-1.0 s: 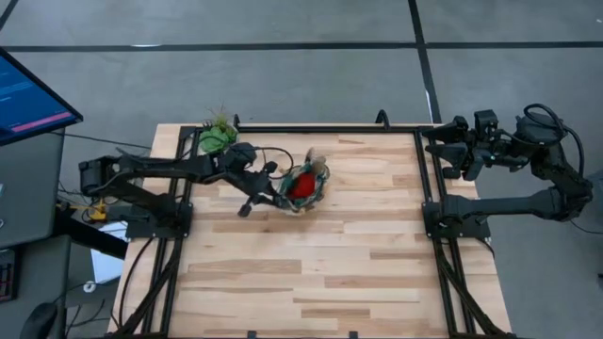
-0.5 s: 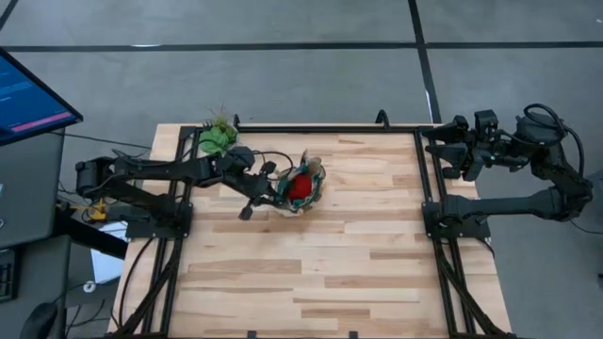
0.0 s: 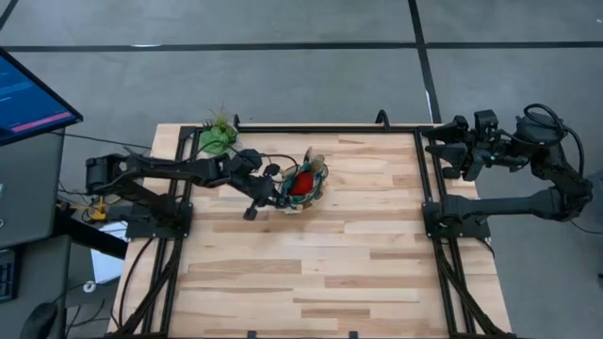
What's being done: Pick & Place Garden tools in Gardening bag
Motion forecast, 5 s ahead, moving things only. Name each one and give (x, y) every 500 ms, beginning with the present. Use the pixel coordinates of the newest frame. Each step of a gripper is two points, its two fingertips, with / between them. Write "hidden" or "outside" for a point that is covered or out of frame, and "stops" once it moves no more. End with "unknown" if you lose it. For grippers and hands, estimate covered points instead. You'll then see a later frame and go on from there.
robot's left gripper: (285, 204)/(284, 206) (286, 200)/(285, 202) (288, 191)/(285, 198) (285, 176)/(283, 184) (262, 144)/(264, 157) (221, 142)/(222, 142) (225, 152)/(225, 152) (218, 157)/(218, 157) (234, 171)/(234, 171) (231, 177)/(231, 177) (221, 175)/(221, 175)
robot's right gripper: (424, 147)/(421, 133) (424, 147)/(421, 133) (424, 147)/(421, 133) (424, 148)/(421, 133) (408, 142)/(410, 127) (379, 133)/(381, 115) (366, 132)/(366, 131) (419, 130)/(419, 130) (415, 144)/(415, 144) (384, 158)/(384, 158) (388, 165)/(388, 165)

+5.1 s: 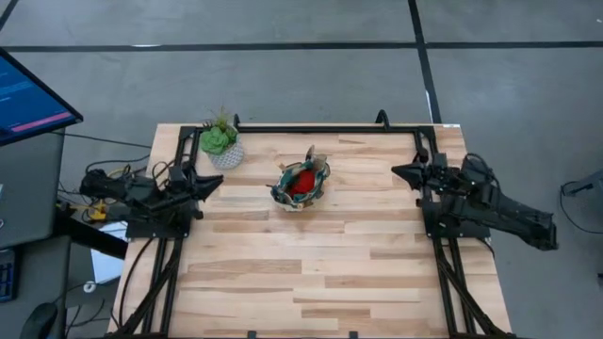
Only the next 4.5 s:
robot's left gripper: (223, 178)/(223, 178) (225, 184)/(225, 184) (228, 183)/(228, 183) (232, 217)/(232, 217) (233, 210)/(233, 210) (233, 209)/(233, 210) (233, 204)/(233, 204) (234, 193)/(234, 194) stops
robot's right gripper: (391, 167)/(391, 167) (380, 179)/(380, 179) stops

